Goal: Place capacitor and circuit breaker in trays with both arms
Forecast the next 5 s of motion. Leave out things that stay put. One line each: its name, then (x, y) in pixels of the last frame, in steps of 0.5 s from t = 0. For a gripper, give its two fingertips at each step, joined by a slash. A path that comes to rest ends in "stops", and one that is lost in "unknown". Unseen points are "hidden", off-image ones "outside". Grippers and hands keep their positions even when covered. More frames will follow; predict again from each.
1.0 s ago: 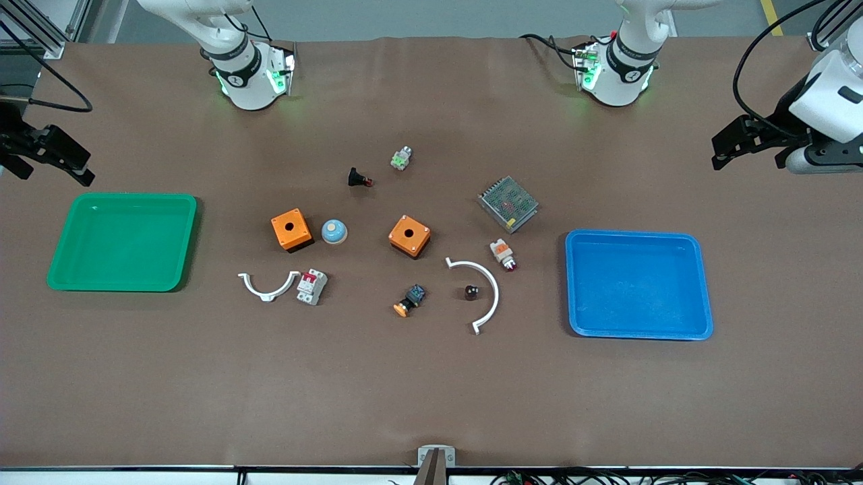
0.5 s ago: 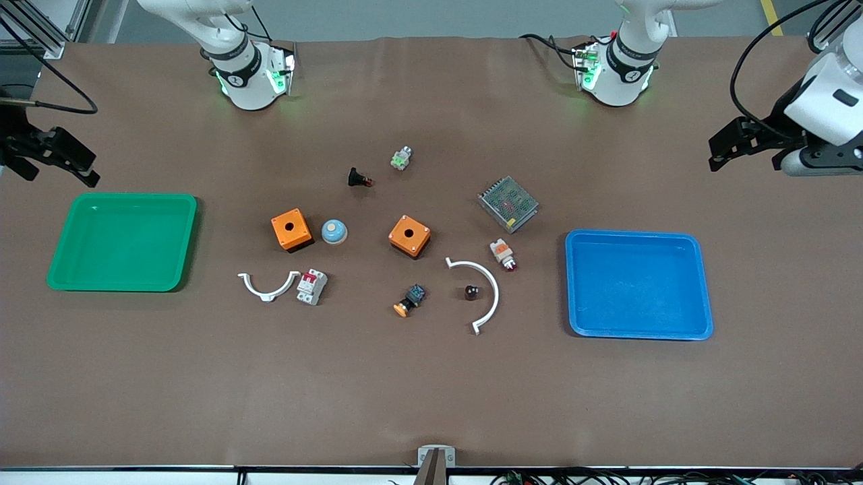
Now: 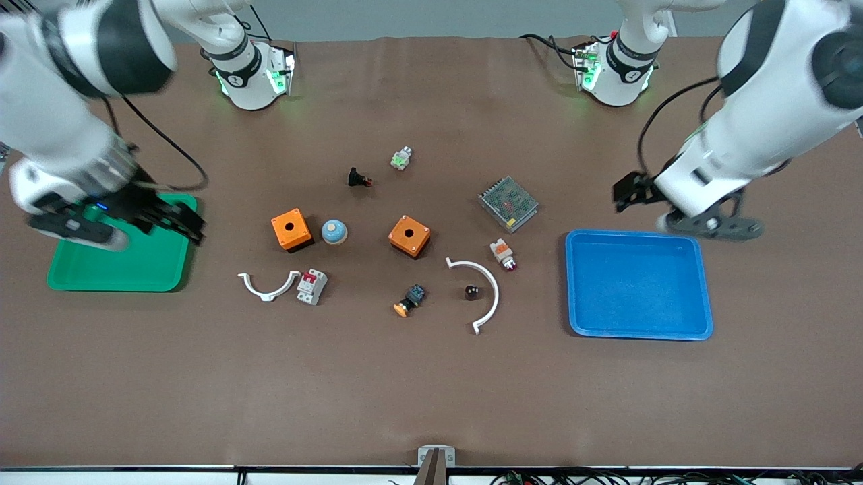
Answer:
white circuit breaker with red switch: (311, 287) (311, 287) (306, 288) (300, 289) (294, 290) (237, 272) (174, 253) (122, 237) (123, 237) (134, 240) (135, 239)
small black capacitor: (471, 292) (471, 292) hidden hidden hidden hidden hidden hidden (564, 305) (624, 296) (647, 293)
robot's left gripper: (620, 207)/(671, 212) (528, 258)/(572, 255) (487, 286)/(527, 280) (463, 289)/(500, 283) (453, 292)/(488, 286) (457, 294)/(483, 290) (461, 294)/(474, 292) (478, 310)/(492, 307) (575, 313)/(590, 310) (626, 301)/(640, 299) (647, 296)/(660, 294)
robot's right gripper: (152, 230)/(197, 240) (257, 273)/(295, 283) (295, 280)/(327, 292) (304, 279)/(328, 288) (296, 279)/(310, 285) (200, 251)/(216, 257) (130, 232)/(146, 235) (118, 227)/(133, 227) (122, 232)/(136, 232) (129, 236)/(145, 235) (93, 236)/(129, 234)

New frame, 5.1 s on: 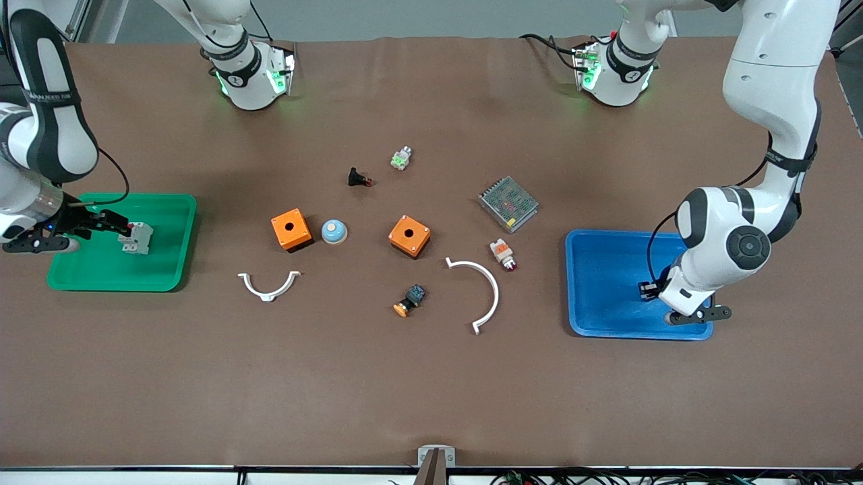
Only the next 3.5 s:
robot's left gripper: (645, 296)/(658, 294) (642, 301)/(677, 297) (687, 292)/(731, 288) (736, 257)/(789, 254) (761, 190)/(821, 188) (731, 169)/(789, 172) (704, 155)/(761, 156) (710, 154)/(768, 153)
robot's right gripper: (90, 235)/(127, 232) (97, 228)/(137, 229) (105, 197)/(150, 203) (78, 182)/(128, 188) (75, 182)/(125, 188) (65, 181)/(118, 187) (64, 181)/(117, 187) (76, 168)/(129, 174)

